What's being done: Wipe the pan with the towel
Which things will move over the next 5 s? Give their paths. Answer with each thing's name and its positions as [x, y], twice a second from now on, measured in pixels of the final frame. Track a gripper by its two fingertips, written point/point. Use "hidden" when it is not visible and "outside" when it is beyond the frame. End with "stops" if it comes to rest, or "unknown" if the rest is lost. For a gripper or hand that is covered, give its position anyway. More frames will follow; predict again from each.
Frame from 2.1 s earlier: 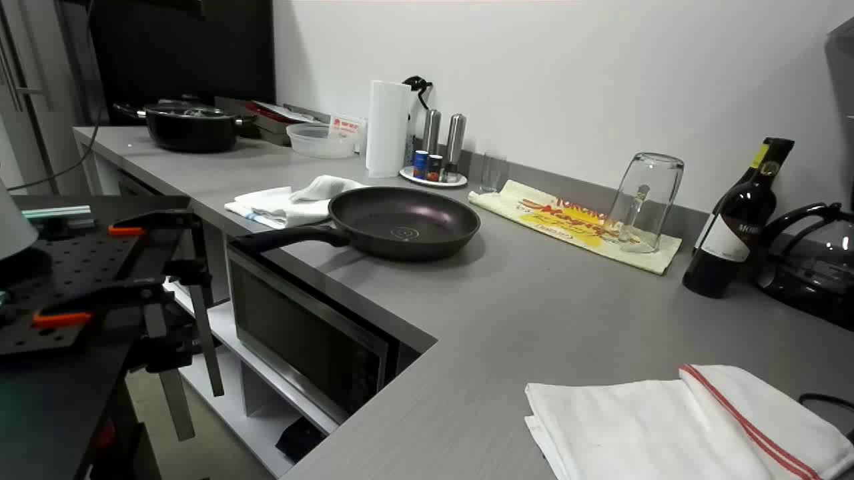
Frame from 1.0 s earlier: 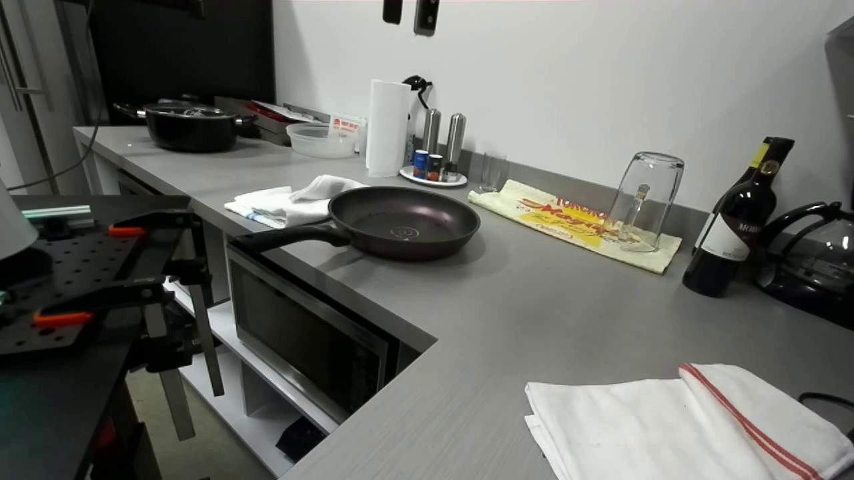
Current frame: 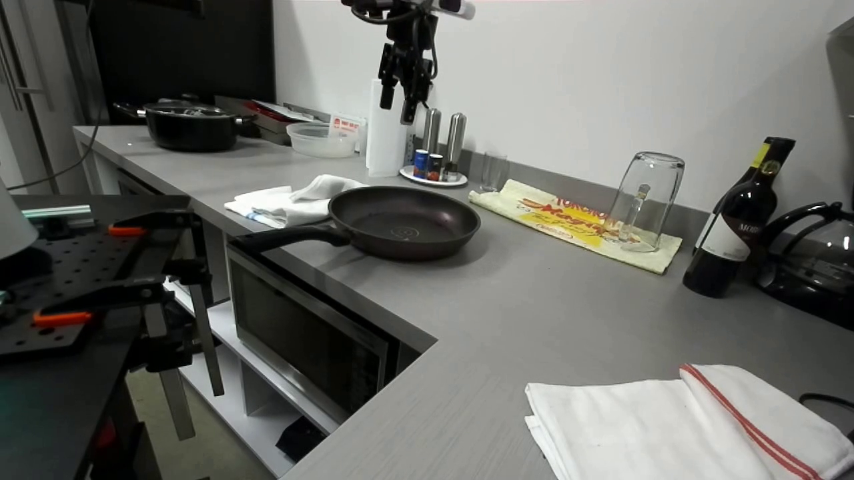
small white towel: [328, 192] [328, 192] [328, 192] [328, 192] [328, 192] [328, 192] [328, 192] [329, 192] [332, 182] [344, 153] [381, 127]
gripper: [405, 127]/[386, 113] [369, 144]/[354, 131] [366, 156]/[350, 142] [353, 177]/[338, 162] [337, 177]/[321, 162] [340, 187]/[323, 173] [345, 197]/[328, 184] [341, 198]/[333, 192] [341, 191]/[338, 188] [345, 147]/[342, 144] [384, 116]/[381, 114]

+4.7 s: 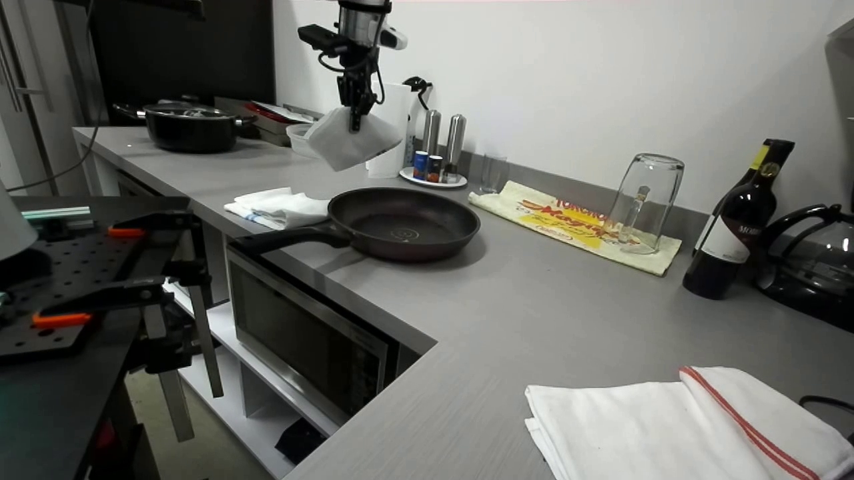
small white towel: [352, 139] [392, 123] [390, 132] [384, 159] [379, 185] [381, 199] [379, 203] [376, 206] [374, 209] [377, 213] [392, 219]
gripper: [355, 132]/[351, 129] [396, 116]/[392, 114] [393, 128]/[390, 124] [378, 146]/[376, 142] [380, 180]/[378, 175] [383, 196]/[381, 191] [376, 200]/[374, 196] [370, 202]/[368, 197] [362, 216]/[360, 211] [370, 225]/[366, 221] [394, 234]/[390, 230]

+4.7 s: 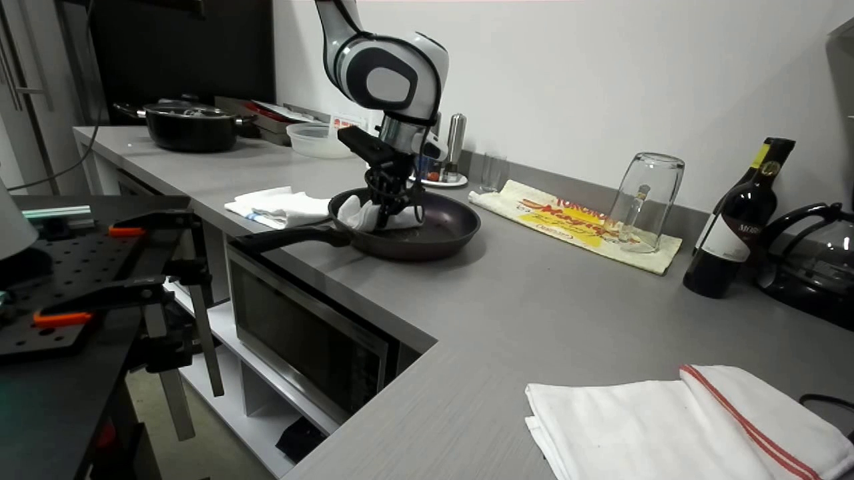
small white towel: [378, 215] [405, 222] [432, 229] [449, 227] [468, 218] [445, 201] [399, 150] [355, 139] [334, 161] [327, 168] [325, 169]
gripper: [379, 229]/[375, 225] [411, 240]/[406, 237] [440, 246]/[434, 245] [460, 244]/[453, 245] [483, 221]/[476, 224] [453, 197]/[446, 199] [408, 133]/[402, 134] [360, 131]/[354, 131] [339, 154]/[334, 153] [327, 164]/[322, 162] [322, 163]/[317, 160]

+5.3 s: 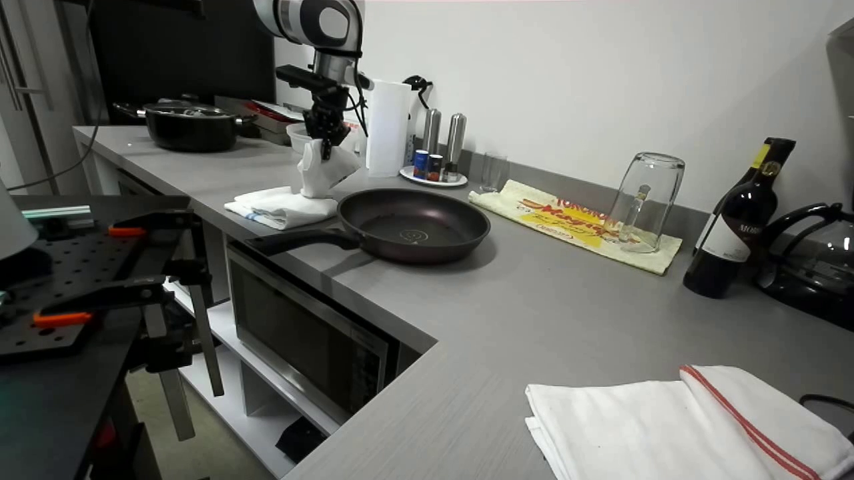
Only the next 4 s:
small white towel: [326, 169] [328, 176] [331, 183] stops
gripper: [325, 162]/[319, 159] [335, 162]/[315, 153] [346, 154]/[321, 142] [343, 135]/[319, 118] [344, 127]/[321, 110] [346, 83]/[324, 70] [293, 39]/[269, 28] [293, 44]/[270, 33] unknown

